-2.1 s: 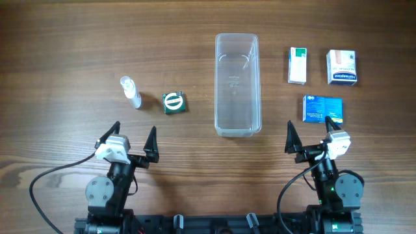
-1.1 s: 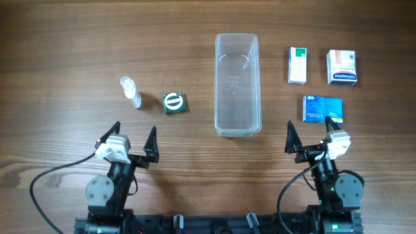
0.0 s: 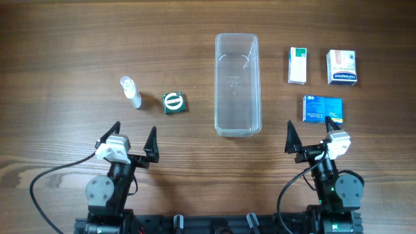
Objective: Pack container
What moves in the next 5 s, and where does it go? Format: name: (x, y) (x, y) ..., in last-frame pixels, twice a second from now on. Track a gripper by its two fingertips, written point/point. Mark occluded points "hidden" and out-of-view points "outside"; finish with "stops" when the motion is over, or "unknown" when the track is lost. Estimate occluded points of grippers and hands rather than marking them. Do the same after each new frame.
robot's right gripper: (291, 123)/(325, 117) (291, 123)/(325, 117) (296, 119)/(315, 121) (303, 116)/(334, 104) (301, 52)/(336, 57) (295, 54)/(328, 56) (296, 52)/(329, 53) (342, 42)/(377, 46) (333, 55)/(364, 58) (333, 61)/(363, 64) (328, 65)/(357, 67)

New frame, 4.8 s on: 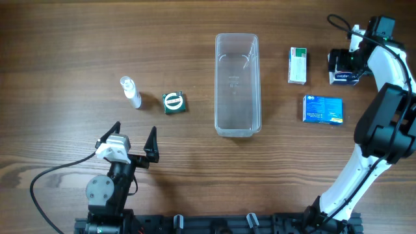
white and navy Hansaplast box: (343, 68) (343, 68) (343, 58) (344, 45) (294, 35) (242, 54) (238, 61) (236, 66) stops
robot's right gripper: (329, 65)/(358, 67) (329, 65)/(356, 67) (334, 65)/(356, 67) (331, 51)/(352, 54) (269, 36)/(294, 38) (228, 54)/(253, 57) (226, 63)/(250, 65) (224, 63)/(248, 65) (245, 43)/(279, 44) (310, 68)/(343, 73) (305, 103)/(321, 130)

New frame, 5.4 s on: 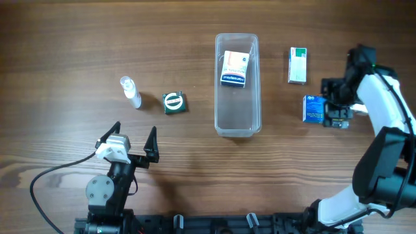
blue medicine box: (322, 110) (322, 110) (322, 110) (321, 111) (325, 101) (326, 72) (282, 57) (241, 56) (239, 60) (233, 61) (231, 60)
robot's right gripper: (325, 94)/(325, 124) (328, 99)/(329, 128) (331, 100)/(325, 127) (328, 103)/(325, 130) (328, 104)/(325, 125) (329, 53)/(343, 73) (241, 45)/(267, 42) (230, 55)/(255, 54) (229, 61)/(254, 61) (228, 66)/(252, 66) (276, 35)/(311, 40)

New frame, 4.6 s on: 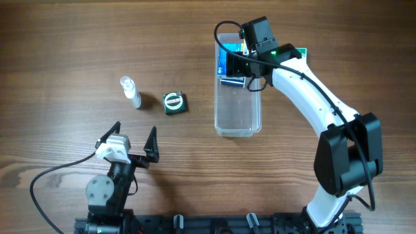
robot's right gripper: (228, 67)/(253, 66) (295, 32)/(331, 39) (289, 60)/(319, 60) (282, 65)/(309, 64) (285, 68)/(311, 68) (287, 71)/(306, 71) (291, 66)/(306, 67) (289, 65)/(310, 68) (290, 68)/(310, 70) (291, 72)/(305, 74) (295, 74)/(305, 75)

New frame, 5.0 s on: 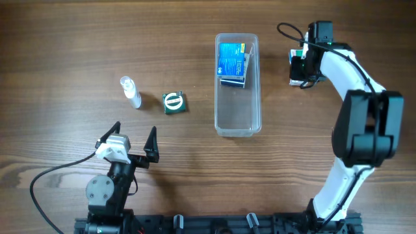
slim white and green box: (298, 68) (266, 42) (245, 47) (231, 53) stops
robot's left gripper: (120, 123)/(153, 128) (120, 123)/(153, 128) (120, 123)/(154, 128) (120, 123)/(154, 128) (120, 123)/(153, 128) (120, 123)/(153, 128) (120, 123)/(153, 128) (120, 123)/(153, 128) (120, 123)/(153, 128) (120, 123)/(153, 128) (130, 119)/(164, 133)
robot's right gripper: (295, 74)/(305, 75) (258, 55)/(269, 55) (234, 59)/(245, 60) (228, 58)/(242, 59) (229, 57)/(239, 58) (233, 51)/(233, 51) (230, 58)/(231, 58) (272, 32)/(289, 36) (352, 51)/(379, 74) (347, 58)/(373, 81) (349, 52)/(375, 75)

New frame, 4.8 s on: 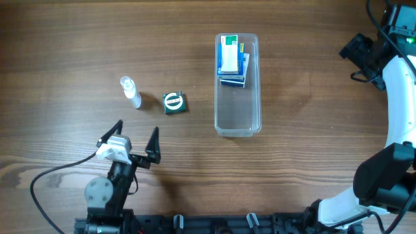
robot's left gripper: (122, 122)/(156, 128) (120, 123)/(157, 134) (126, 96)/(160, 92) (148, 107)/(181, 96) (155, 101)/(185, 94) (156, 105)/(186, 99) (159, 107)/(188, 102) (163, 107)/(191, 103) (162, 109)/(191, 104) (163, 109)/(191, 104) (168, 107)/(184, 104)

